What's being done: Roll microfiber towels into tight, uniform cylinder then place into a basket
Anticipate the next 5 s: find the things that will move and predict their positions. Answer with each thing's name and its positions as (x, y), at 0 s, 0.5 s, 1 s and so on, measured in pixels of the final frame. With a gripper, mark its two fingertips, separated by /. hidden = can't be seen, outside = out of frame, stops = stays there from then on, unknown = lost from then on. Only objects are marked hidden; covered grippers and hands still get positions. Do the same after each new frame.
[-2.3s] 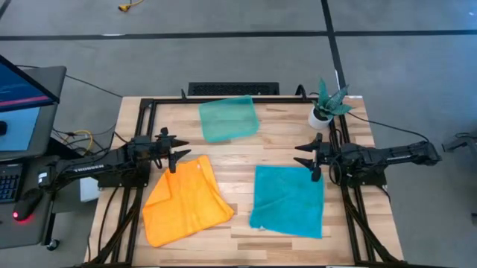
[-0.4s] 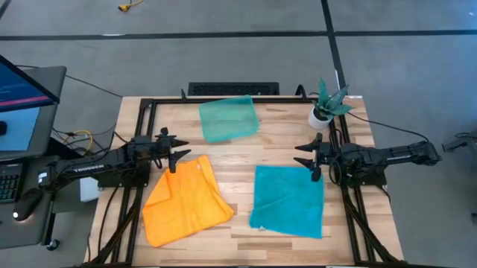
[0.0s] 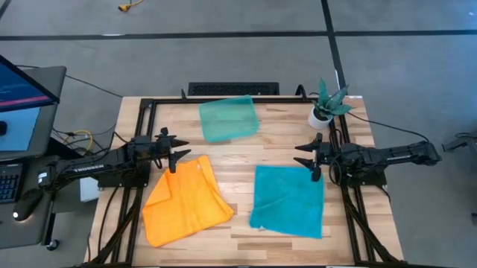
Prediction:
robot's left gripper: (189, 143)/(191, 150) (189, 143)/(191, 150) (189, 144)/(191, 150) (190, 145)/(192, 150) (192, 153)/(192, 159) (192, 153)/(190, 160) (200, 172)/(199, 179) (201, 177)/(201, 185) (207, 176)/(207, 184) (222, 168)/(223, 176) (215, 162)/(216, 169)

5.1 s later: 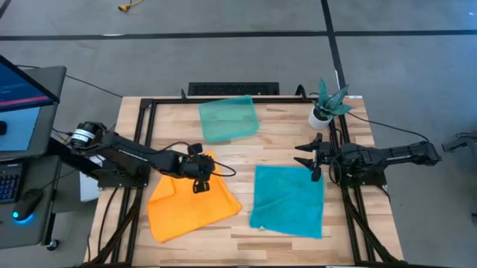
orange microfiber towel: (193, 199) (194, 198) (194, 198) (195, 196) (195, 196) (203, 194) (209, 191) stops
robot's left gripper: (211, 163)/(212, 171) (207, 167)/(209, 174) (213, 162)/(215, 169) (219, 155)/(221, 162) (215, 168)/(217, 175) (225, 173)/(226, 180) (234, 172)/(235, 179) (237, 168)/(238, 175) (234, 175)/(233, 183) (208, 173)/(210, 181) (198, 176)/(199, 184)
robot's right gripper: (293, 158)/(295, 148) (293, 158)/(295, 148) (293, 158)/(295, 148) (293, 158)/(295, 148) (293, 158)/(295, 148) (293, 158)/(294, 148) (293, 159)/(294, 148) (293, 159)/(294, 152) (297, 163)/(294, 156) (299, 165)/(294, 157) (274, 182)/(274, 173)

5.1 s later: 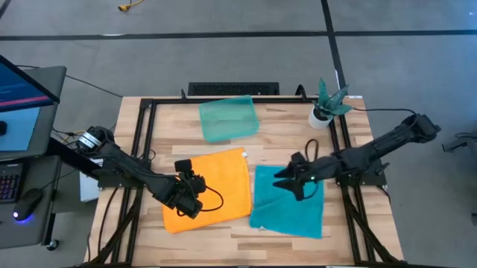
teal microfiber towel: (288, 201) (288, 201) (290, 182) (293, 163) (301, 160) stops
robot's left gripper: (198, 176)/(199, 184) (198, 175)/(200, 183) (199, 174)/(200, 182) (199, 174)/(200, 182) (199, 174)/(200, 182) (199, 174)/(200, 182) (196, 179)/(196, 187) (189, 170)/(191, 177) (197, 182)/(198, 189) (189, 179)/(191, 186) (191, 181)/(193, 188)
robot's right gripper: (272, 186)/(273, 178) (273, 195)/(278, 190) (282, 190)/(289, 185) (285, 157)/(294, 153) (293, 154)/(302, 150) (265, 165)/(271, 157) (244, 180)/(247, 169) (237, 178)/(240, 166) stops

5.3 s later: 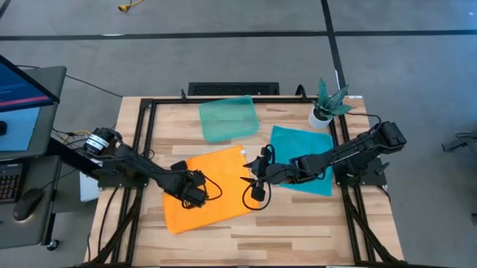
robot's left gripper: (191, 180)/(194, 187) (188, 180)/(191, 187) (187, 179)/(189, 185) (190, 180)/(191, 184) (188, 180)/(192, 186) (184, 179)/(188, 184) (185, 179)/(187, 181) (189, 177)/(189, 177) (177, 171)/(177, 171) (172, 164)/(172, 164) (168, 161)/(168, 161)
robot's right gripper: (240, 178)/(243, 166) (240, 178)/(243, 166) (240, 178)/(243, 166) (240, 178)/(243, 166) (240, 178)/(243, 166) (240, 178)/(243, 166) (240, 178)/(243, 166) (240, 182)/(242, 170) (238, 188)/(239, 176) stops

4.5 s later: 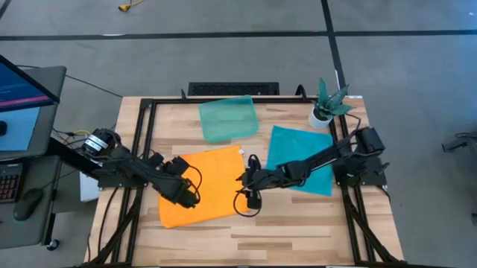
robot's left gripper: (172, 164)/(172, 164) (168, 161)/(168, 161) (166, 162)/(166, 162) (164, 160)/(166, 162) (167, 156)/(171, 159) (178, 171)/(181, 175) (190, 193)/(192, 199) (201, 223)/(201, 230) (203, 226)/(201, 232) (200, 227)/(198, 234) (188, 228)/(187, 235)
robot's right gripper: (236, 192)/(236, 180) (238, 190)/(239, 179) (243, 189)/(244, 179) (243, 189)/(244, 178) (244, 189)/(245, 178) (248, 194)/(248, 182) (251, 199)/(252, 186) (258, 204)/(260, 191) (253, 202)/(255, 188) (251, 203)/(253, 189) (250, 211)/(251, 197)

